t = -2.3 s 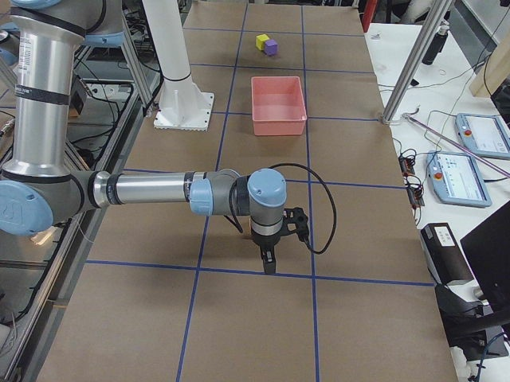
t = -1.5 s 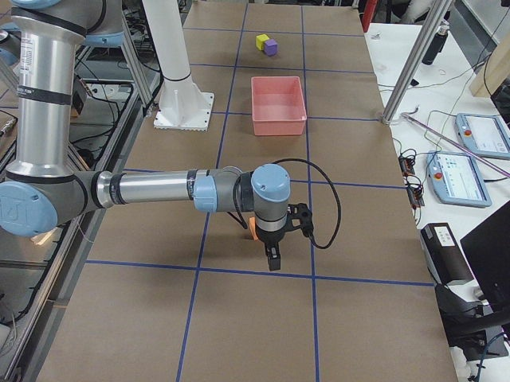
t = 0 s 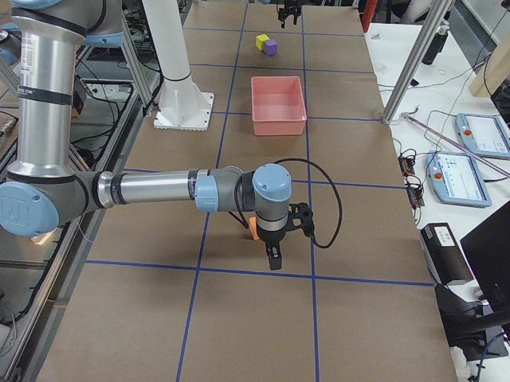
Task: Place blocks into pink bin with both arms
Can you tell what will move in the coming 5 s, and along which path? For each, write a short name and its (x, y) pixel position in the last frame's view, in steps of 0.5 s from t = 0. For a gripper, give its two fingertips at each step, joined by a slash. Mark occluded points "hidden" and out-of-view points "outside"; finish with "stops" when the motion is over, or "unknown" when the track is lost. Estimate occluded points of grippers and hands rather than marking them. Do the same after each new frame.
purple block: (271, 47) (271, 47) (271, 47) (271, 47) (271, 47) (271, 47) (271, 47) (272, 48) (278, 49) (279, 60) (274, 87)
robot's left gripper: (292, 27)/(281, 30) (285, 33)/(273, 35) (280, 37)/(267, 40) (277, 39)/(266, 42) (276, 42)/(264, 45) (275, 44)/(263, 47) (274, 46)/(263, 49) (273, 48)/(265, 50) (278, 49)/(271, 51) (280, 61)/(275, 62) (276, 79)/(272, 81)
robot's right gripper: (268, 238)/(274, 265) (268, 238)/(274, 265) (268, 237)/(274, 264) (269, 237)/(274, 264) (269, 236)/(274, 263) (269, 236)/(275, 263) (269, 236)/(274, 263) (268, 237)/(274, 264) (271, 231)/(277, 258) (277, 223)/(285, 250) (289, 203)/(294, 228)

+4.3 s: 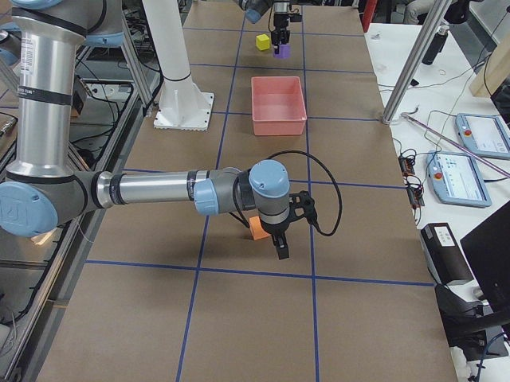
purple block: (281, 50) (276, 77) (272, 101) stops
pink block: hidden hidden (243, 197) (243, 197) (243, 197) (243, 197) (243, 197) (243, 197) (254, 182) (265, 167) (276, 142)
robot's left gripper: (282, 54)/(276, 55) (278, 74)/(273, 75) (274, 78)/(270, 82) (281, 55)/(275, 60) (292, 20)/(285, 26) (297, 7)/(289, 13) (297, 6)/(289, 12) (297, 6)/(289, 12) (297, 7)/(289, 12) (296, 7)/(288, 12) (291, 7)/(286, 13)
robot's right gripper: (275, 227)/(283, 253) (284, 212)/(290, 238) (292, 187)/(296, 211) (286, 170)/(288, 191) (274, 162)/(273, 182) (260, 170)/(257, 189) (248, 181)/(245, 198) (245, 184)/(240, 201) (245, 187)/(240, 203) (251, 180)/(249, 192) (280, 135)/(277, 146)

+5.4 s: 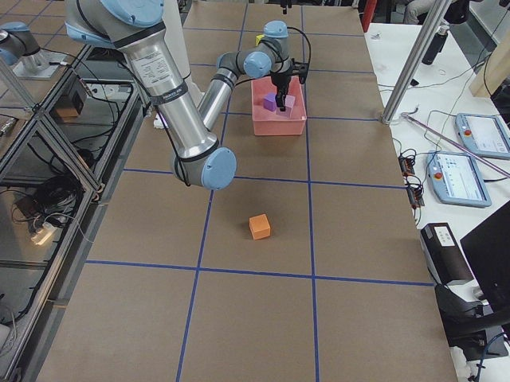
yellow block: (263, 42) hidden hidden hidden (263, 42) (263, 42) (263, 42) (263, 43) (262, 43) (264, 43) (269, 53)
pink block: (285, 106) (278, 110) (273, 113) stops
robot's left gripper: (289, 8)/(285, 14) (284, 16)/(280, 21) (277, 23)/(274, 29) (271, 24)/(267, 30) (265, 25)/(267, 30) (262, 31)/(267, 36) (261, 35)/(266, 41) (262, 39)/(267, 44) (261, 43)/(264, 48) (262, 43)/(264, 47) (273, 49)/(276, 53)
robot's right gripper: (285, 103)/(283, 112) (282, 87)/(279, 98) (284, 83)/(282, 96) (294, 90)/(294, 104) (302, 99)/(303, 114) (310, 115)/(315, 131) (311, 124)/(317, 141) (311, 125)/(317, 142) (310, 126)/(317, 143) (308, 134)/(315, 150) (304, 154)/(313, 171)

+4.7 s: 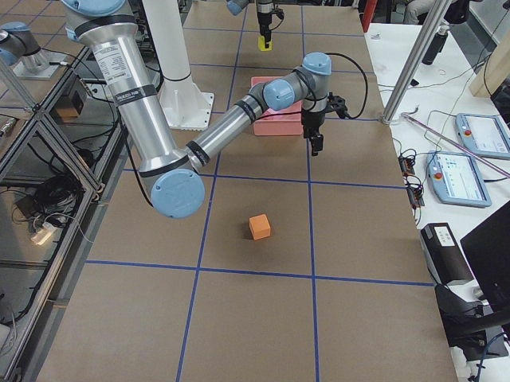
yellow block: (265, 43) (272, 61) (279, 80) (284, 92) stops
orange block: (260, 227) (260, 227) (260, 227) (260, 227) (260, 227) (260, 227) (260, 227) (260, 226) (263, 216) (276, 174) (290, 131)
robot's left gripper: (265, 45)/(268, 49) (276, 52)/(280, 57) (286, 66)/(292, 71) (285, 66)/(292, 74) (279, 47)/(279, 56) (282, 33)/(278, 42) stops
robot's right gripper: (306, 141)/(314, 157) (301, 164)/(311, 181) (296, 182)/(306, 200) (292, 189)/(302, 209) (282, 203)/(291, 223) (273, 204)/(279, 224) (265, 212)/(270, 232) (259, 215)/(265, 236) (262, 214)/(267, 227) (293, 164)/(296, 176) (300, 116)/(300, 127)

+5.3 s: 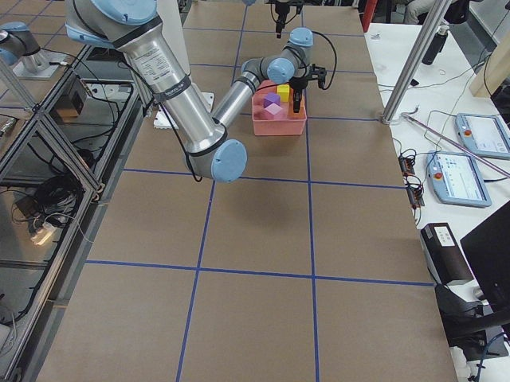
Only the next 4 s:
orange block: (296, 109) (292, 113) (287, 118) stops
robot's left gripper: (282, 29)/(278, 38) (282, 29)/(278, 38) (286, 20)/(283, 30) outside/(287, 7) outside outside outside stops
robot's right gripper: (297, 103)/(297, 113) (289, 95)/(288, 108) (310, 116)/(312, 132) (325, 168)/(335, 188) (309, 215)/(320, 240) (301, 226)/(310, 252) stops

